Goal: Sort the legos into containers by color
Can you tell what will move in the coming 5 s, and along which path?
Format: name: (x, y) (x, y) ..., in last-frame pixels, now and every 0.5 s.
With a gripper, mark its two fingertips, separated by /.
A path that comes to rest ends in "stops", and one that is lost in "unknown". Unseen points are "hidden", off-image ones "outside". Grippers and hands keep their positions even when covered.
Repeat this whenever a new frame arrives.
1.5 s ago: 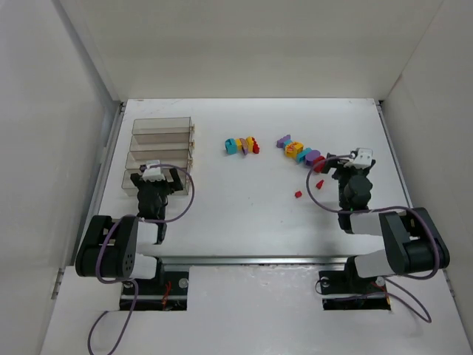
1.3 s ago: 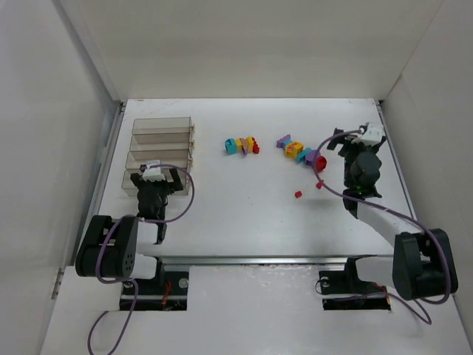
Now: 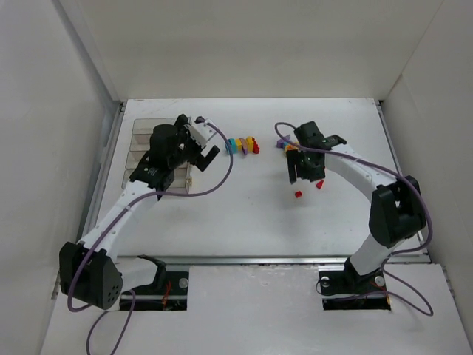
small red square lego: (298, 195) (298, 195) (298, 195) (298, 195) hidden (239, 126) (237, 131) (236, 136) (233, 136) hidden hidden
robot's left gripper: (192, 130)/(213, 151) (189, 131)/(212, 151) (188, 130)/(211, 150) (188, 133)/(211, 153) (205, 118)/(222, 140) (230, 119)/(240, 144) (235, 127)/(240, 139) (237, 131)/(239, 136) (235, 131)/(237, 136) (191, 140)/(194, 143) (168, 176)/(171, 179)
robot's right gripper: (292, 181)/(310, 180) (291, 194)/(305, 193) (294, 194)/(300, 193) (290, 190)/(295, 189) (251, 124)/(254, 123) (237, 127)/(238, 126) (235, 132)/(236, 131) (235, 134)/(236, 133) (233, 137)/(238, 132) (261, 126)/(278, 127) (269, 138)/(290, 138)

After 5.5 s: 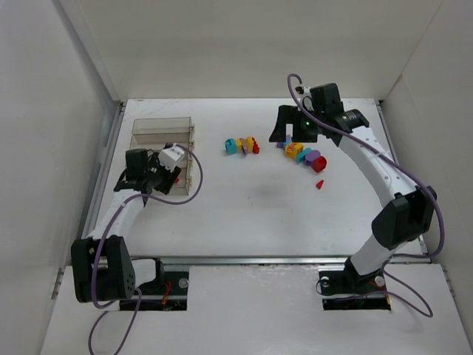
small red wedge lego: (320, 184) (320, 184) (320, 184) (320, 184) (314, 174) (300, 149) (251, 110) (241, 106) (237, 110) (234, 112) (233, 112)
robot's left gripper: (163, 173)/(173, 181) (164, 159)/(176, 167) (175, 148)/(187, 156) (176, 148)/(188, 155) (177, 148)/(189, 156) (188, 148)/(200, 160) (215, 108)/(232, 133) (221, 101)/(240, 119) (229, 103)/(239, 115) (229, 104)/(238, 114) (230, 110)/(237, 117)
robot's right gripper: (270, 139)/(291, 140) (298, 150)/(321, 153) (317, 176)/(330, 182) (318, 179)/(327, 185) (322, 181)/(322, 181) (310, 163)/(310, 163) (248, 99)/(248, 99) (242, 94)/(242, 94) (237, 99)/(237, 99) (233, 104)/(233, 104) (233, 104)/(233, 104)

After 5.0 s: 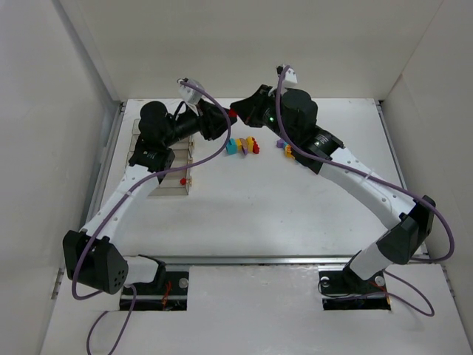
small red wedge lego: (233, 112) (232, 112) (228, 126) (177, 158) hidden hidden hidden (177, 183) stops
teal lego brick: hidden hidden hidden (303, 155) (303, 155) (303, 155) (303, 155) (303, 155) (303, 155) (301, 152) (290, 135)
purple, teal and yellow lego stack: (290, 146) (290, 146) (290, 146) (290, 146) (290, 146) (290, 146) (290, 146) (290, 146) (290, 146) (288, 144) (270, 135)
robot's left gripper: (230, 110)/(236, 117) (231, 112)/(234, 114) (226, 125)/(229, 127) (168, 172)/(172, 175) (167, 182)/(170, 184) (169, 177)/(173, 179) (165, 170)/(174, 174) (164, 163)/(176, 168) (170, 150)/(183, 158) stops
robot's right gripper: (233, 104)/(233, 104) (232, 104)/(232, 104) (221, 105)/(242, 107) (252, 106)/(274, 112) (249, 114)/(270, 119) (246, 119)/(268, 123) (246, 120)/(267, 125) (264, 119)/(286, 125) (299, 157)/(321, 157) (302, 159)/(324, 151) (301, 159)/(322, 150)

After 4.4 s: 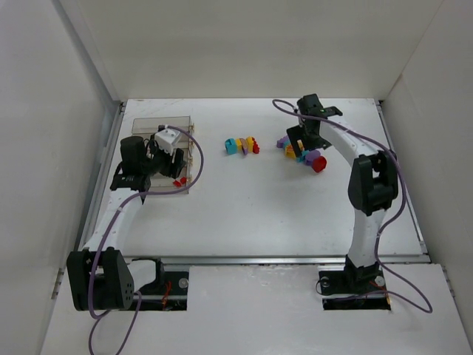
large red rounded lego: (319, 164) (315, 162) (311, 161) (307, 160) (305, 160) (304, 161) (305, 161) (301, 154) (270, 112) (254, 104) (249, 109)
teal lego brick: (303, 155) (292, 138) (280, 121) (265, 105) stops
purple, teal and yellow lego stack: (290, 146) (273, 136) (256, 127) (233, 116) (233, 115) (233, 115) (233, 115) (233, 115) (233, 115) (233, 115) hidden
robot's left gripper: (172, 153)/(185, 161) (172, 153)/(185, 162) (171, 153)/(184, 162) (171, 153)/(184, 162) (173, 153)/(185, 162) (174, 153)/(187, 162) (175, 153)/(187, 162) (184, 154)/(195, 165) (234, 117)/(245, 138) (237, 95)/(248, 118) (242, 103)/(246, 112)
robot's right gripper: (302, 157)/(324, 149) (302, 161)/(323, 151) (305, 160)/(322, 152) (303, 159)/(318, 153) (294, 157)/(314, 153) (298, 153)/(318, 152) (301, 161)/(315, 160) (298, 153)/(313, 154) (260, 94)/(273, 102) (248, 91)/(259, 102) (241, 95)/(252, 107)

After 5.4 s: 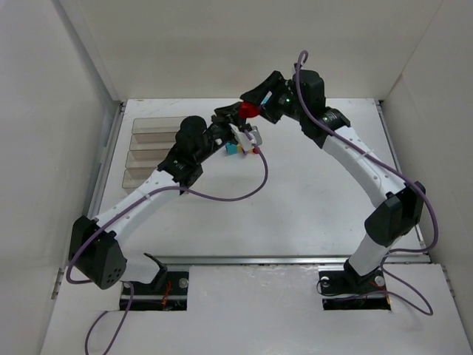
large red rounded lego: (249, 109) (243, 132) hidden hidden hidden hidden (157, 181) hidden hidden hidden hidden
purple rounded lego: hidden (279, 104) (278, 111) (275, 119) (274, 121) (273, 121) (252, 115) (246, 119) (240, 123) (238, 124) (224, 123)
robot's left gripper: (241, 104)/(245, 113) (235, 128)/(239, 138) (187, 137)/(194, 145) (158, 162)/(162, 169) (159, 169)/(164, 177) (158, 162)/(166, 177) (202, 117)/(213, 148) (242, 110)/(251, 144) (243, 109)/(251, 130) (244, 112)/(250, 128) (230, 118)/(237, 133)
robot's right gripper: (242, 97)/(252, 108) (266, 96)/(276, 108) (269, 104)/(282, 114) (264, 114)/(278, 120) (263, 115)/(276, 121) (262, 117)/(275, 122) (245, 123)/(253, 117) (237, 134)/(241, 125) (233, 133)/(239, 124) (232, 132)/(242, 118) (248, 120)/(265, 111)

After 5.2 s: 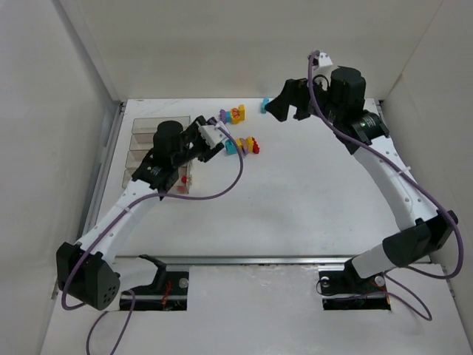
purple rounded lego: (213, 123) hidden hidden hidden hidden (168, 162) stops
robot's left gripper: (212, 128)/(220, 140) (166, 143)/(178, 148) (161, 147)/(172, 150) (159, 147)/(171, 150) (156, 149)/(174, 154) (154, 148)/(175, 154) (154, 133)/(175, 143) (155, 136)/(176, 146) (152, 129)/(173, 139) (148, 129)/(170, 138) (148, 129)/(170, 138)
robot's right gripper: (265, 106)/(286, 100) (272, 111)/(294, 110) (274, 115)/(296, 114) (274, 115)/(296, 114) (274, 115)/(296, 115) (271, 119)/(293, 118) (265, 107)/(286, 109) (265, 106)/(282, 117) (258, 97)/(268, 114) (261, 97)/(264, 114) (264, 104)/(264, 112)

